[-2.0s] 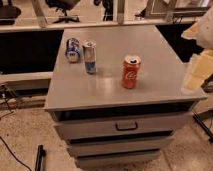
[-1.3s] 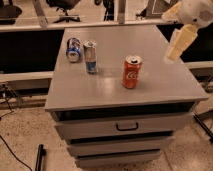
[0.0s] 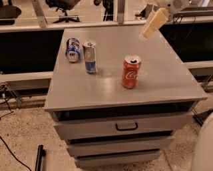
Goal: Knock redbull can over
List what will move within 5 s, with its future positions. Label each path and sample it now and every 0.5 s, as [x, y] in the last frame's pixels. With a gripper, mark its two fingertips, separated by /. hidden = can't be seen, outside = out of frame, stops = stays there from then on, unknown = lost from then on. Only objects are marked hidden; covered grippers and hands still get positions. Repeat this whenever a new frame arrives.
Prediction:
robot gripper with yellow fingers: [142, 39]/[143, 0] [138, 39]/[140, 1] [125, 39]/[129, 8] [114, 41]/[120, 15] [111, 43]/[117, 21] [108, 46]/[113, 27] [105, 51]/[109, 30] [103, 54]/[106, 32] [101, 58]/[102, 33] [98, 60]/[99, 35] [96, 62]/[95, 36]

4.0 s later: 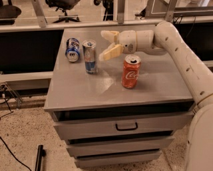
silver and blue Red Bull can: [90, 57] [90, 57] [90, 57] [90, 57] [90, 57] [90, 57] [90, 56] [91, 56] [93, 54] [99, 43] [110, 34]
robot gripper with yellow fingers: [101, 58]/[102, 33] [98, 60]/[99, 35] [96, 62]/[95, 36] [95, 64]/[92, 37] [94, 65]/[90, 38] [91, 65]/[87, 39] [87, 61]/[86, 43] [85, 58]/[86, 46] [87, 55]/[89, 44] [93, 45]/[95, 34] [104, 37]/[104, 27]

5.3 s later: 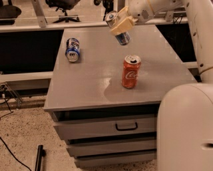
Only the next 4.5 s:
silver and blue Red Bull can: [118, 28] [131, 28] [135, 32] [136, 40] [137, 47] [135, 51] [133, 53] [131, 57] stops
robot gripper with yellow fingers: [111, 32]/[111, 22] [125, 34]/[124, 24] [130, 40]/[129, 29] [132, 47]/[130, 36] [133, 54]/[131, 43] [133, 58]/[129, 47] [132, 60]/[126, 49] [134, 64]/[124, 42] [136, 65]/[124, 37] [143, 67]/[133, 35]

